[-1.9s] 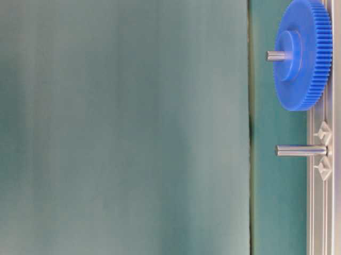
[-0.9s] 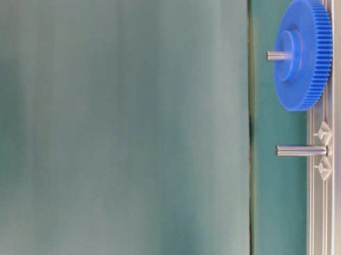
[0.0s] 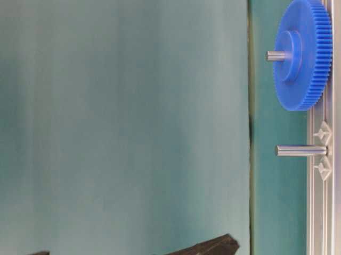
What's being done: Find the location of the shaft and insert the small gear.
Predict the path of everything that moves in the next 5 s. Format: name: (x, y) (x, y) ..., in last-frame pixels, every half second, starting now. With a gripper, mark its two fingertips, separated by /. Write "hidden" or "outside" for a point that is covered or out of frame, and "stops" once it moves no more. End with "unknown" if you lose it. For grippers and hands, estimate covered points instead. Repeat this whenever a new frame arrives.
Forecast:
robot's left gripper: (213, 242)/(214, 244) (270, 228)/(272, 230) (311, 209)/(314, 211) outside outside outside outside outside outside outside outside

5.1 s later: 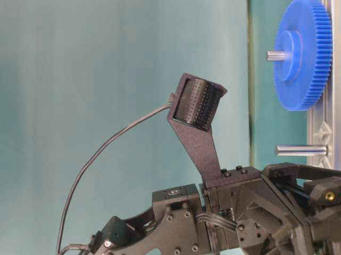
small blue gear: hidden hidden (330, 190) (309, 182) (274, 169) (249, 157) (257, 152) (265, 146) (275, 151) stops
robot's left gripper: outside outside (320, 180)/outside (260, 166)/(282, 177) (221, 150)/(234, 157) (216, 148)/(228, 153) (222, 141)/(235, 146) (235, 138)/(250, 141) (247, 145)/(263, 149) (245, 146)/(261, 150) (244, 146)/(260, 149)

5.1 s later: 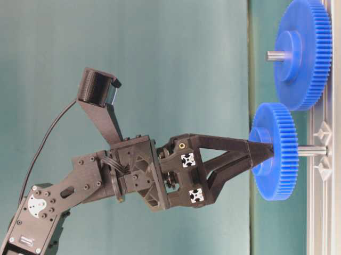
small blue gear: (274, 151) (275, 151) (286, 151) (313, 151) stops
robot's left gripper: (244, 146)/(260, 149) (243, 145)/(265, 151) (234, 143)/(253, 148) (231, 143)/(250, 148) (232, 143)/(250, 148) (232, 143)/(251, 148) (232, 143)/(251, 148) (219, 141)/(236, 146) (215, 144)/(231, 151) (202, 144)/(215, 151) (202, 144)/(215, 151)

